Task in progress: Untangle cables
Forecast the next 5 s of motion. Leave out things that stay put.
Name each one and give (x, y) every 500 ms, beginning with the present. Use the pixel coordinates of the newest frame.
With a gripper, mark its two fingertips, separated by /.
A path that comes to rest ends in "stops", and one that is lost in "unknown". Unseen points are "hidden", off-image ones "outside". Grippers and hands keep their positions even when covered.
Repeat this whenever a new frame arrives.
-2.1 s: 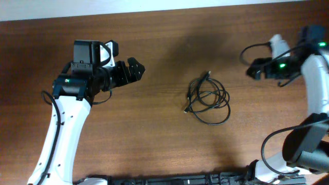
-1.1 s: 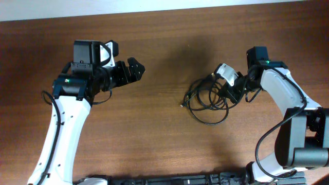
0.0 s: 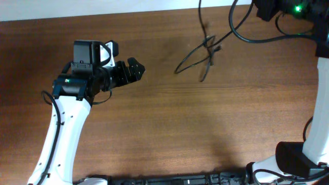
short black cable: (198, 58) (211, 56) (206, 60) (202, 62) (203, 62) (206, 62) (197, 67) (189, 70) (154, 68) (112, 65) (109, 73)
long black cable: (216, 28) (222, 25) (219, 28) (216, 29) (215, 29) (217, 29) (211, 31) (228, 24) hidden hidden (308, 30)
robot's left gripper: (122, 77)/(144, 69) (124, 69)/(145, 60) (160, 62)/(181, 71) (191, 70)/(203, 88) (191, 64)/(206, 86) (192, 61)/(206, 88) (188, 68)/(190, 70) (178, 72)/(178, 72) (135, 68)/(135, 68) (87, 75)/(87, 75) (112, 73)/(112, 73)

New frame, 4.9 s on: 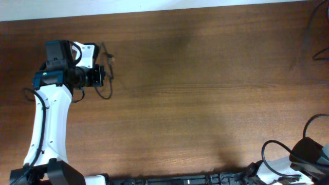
short black cable: (104, 73) (128, 73) (140, 76) (141, 77) (143, 78) (149, 81) (169, 83) (188, 76) (199, 65) (214, 50) (229, 35)
long black cable: (312, 31) (295, 27) (307, 59) (309, 60) (309, 60) (300, 62) (296, 63) stops
robot's left gripper: (106, 74)/(106, 74) (126, 73)/(126, 73) (137, 76)/(137, 76) (137, 77)/(137, 77) (142, 78)/(142, 78) (149, 81)/(149, 81) (165, 82)/(165, 82) (183, 66)/(183, 66) (191, 58)/(191, 58) (185, 50)/(193, 79) (170, 67)/(183, 93)
robot's right gripper: outside outside outside outside outside (325, 28)/outside (297, 22)/(315, 19) (224, 39)/(234, 9) (193, 63)/(193, 35) (194, 48)/(194, 47) (241, 1)/(242, 1)

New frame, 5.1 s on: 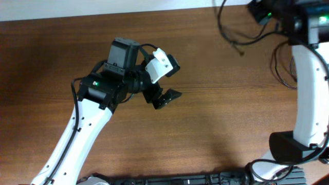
robot's right gripper: outside outside outside (244, 5)/(264, 16) (242, 40)/(265, 48) (247, 46)/(277, 47) (225, 90)/(254, 82) (222, 91)/(250, 84) (218, 75)/(245, 66) (233, 59)/(266, 45) (234, 63)/(268, 51)

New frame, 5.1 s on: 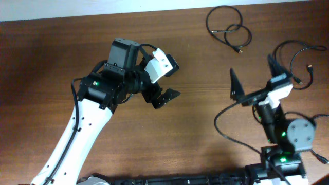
robot's left gripper: (165, 69)/(179, 94) (165, 69)/(179, 94) (165, 69)/(179, 94) (165, 69)/(179, 94) (165, 69)/(179, 94) (165, 69)/(179, 94) (160, 71)/(175, 95) (150, 91)/(166, 112) (127, 97)/(150, 114) (113, 99)/(140, 112) (101, 103)/(129, 112)
robot's right gripper: (232, 70)/(266, 58) (227, 93)/(258, 83) (223, 102)/(250, 94) (226, 103)/(253, 96) (230, 101)/(257, 97) stops

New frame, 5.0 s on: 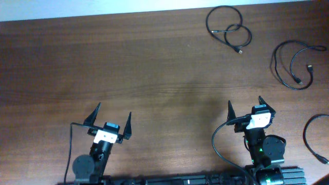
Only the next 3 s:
robot's left gripper: (101, 103)/(129, 112) (92, 108)/(120, 111) stops

